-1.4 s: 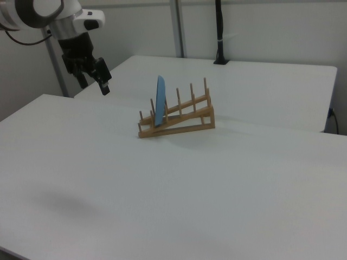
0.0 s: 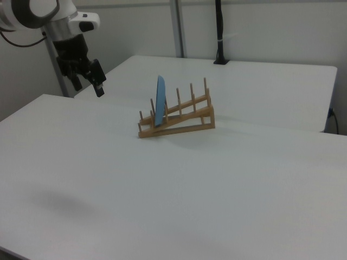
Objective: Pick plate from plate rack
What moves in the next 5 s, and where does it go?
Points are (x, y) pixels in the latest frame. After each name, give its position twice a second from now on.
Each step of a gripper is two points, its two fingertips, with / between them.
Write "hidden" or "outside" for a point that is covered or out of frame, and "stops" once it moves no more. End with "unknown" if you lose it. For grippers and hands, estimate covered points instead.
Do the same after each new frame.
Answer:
blue plate: (160, 101) (160, 101) (160, 101) (160, 101) (160, 101) (160, 101) (160, 101) (160, 101) (160, 99) (157, 87) (155, 74)
gripper: (101, 95)/(81, 90) (101, 95)/(81, 90) (110, 102)/(89, 97) (128, 90)/(107, 88) (139, 82)/(118, 83) (159, 92)/(141, 92) (168, 97)/(151, 96) (169, 103)/(155, 102) (165, 101)/(163, 101) (164, 96)/(163, 96) (160, 75)/(159, 75)

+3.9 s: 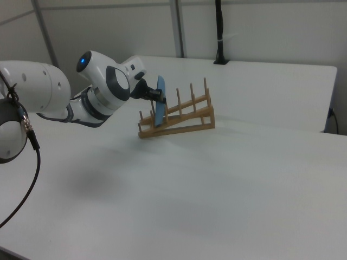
blue plate: (160, 101) (158, 88) (155, 76) (140, 78) (97, 112) (92, 146) (92, 170) (98, 180) (100, 183) stops
gripper: (165, 101)/(162, 101) (164, 98)/(163, 98) (161, 77)/(160, 77) (151, 78)/(150, 78) (119, 106)/(117, 106) (114, 150)/(112, 149) (122, 175)/(120, 174) (127, 182)/(122, 180) (142, 166)/(120, 156) (123, 117)/(103, 103) (105, 102)/(87, 93)

